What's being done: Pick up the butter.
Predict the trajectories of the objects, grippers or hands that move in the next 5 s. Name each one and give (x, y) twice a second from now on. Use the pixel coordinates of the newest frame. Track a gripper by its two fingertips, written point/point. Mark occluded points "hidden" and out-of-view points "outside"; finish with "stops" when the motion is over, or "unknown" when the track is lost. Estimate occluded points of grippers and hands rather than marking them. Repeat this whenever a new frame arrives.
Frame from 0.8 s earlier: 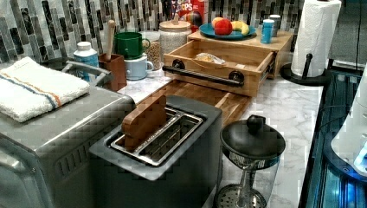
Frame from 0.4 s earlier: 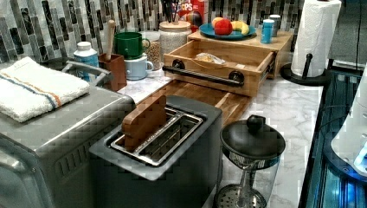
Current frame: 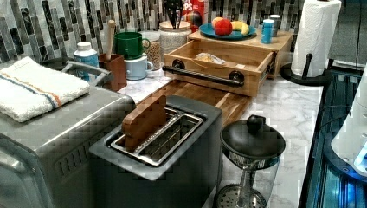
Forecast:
black robot gripper: (174, 26)/(178, 29) (190, 29)/(194, 31) (205, 27)/(209, 29) (219, 21)/(228, 24) (218, 20)/(241, 22) (218, 26)/(246, 27) (223, 42)/(250, 41) (224, 58)/(250, 58) (222, 68)/(247, 70) (228, 68)/(243, 70) (231, 63)/(240, 65)

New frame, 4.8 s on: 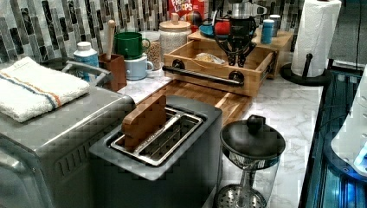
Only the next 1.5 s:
white stick of butter: (236, 71) (233, 59) (231, 47) (228, 38)
black robot gripper: (232, 68)/(241, 70) (230, 55)/(239, 57) (228, 42)/(238, 45) (226, 32)/(236, 35)

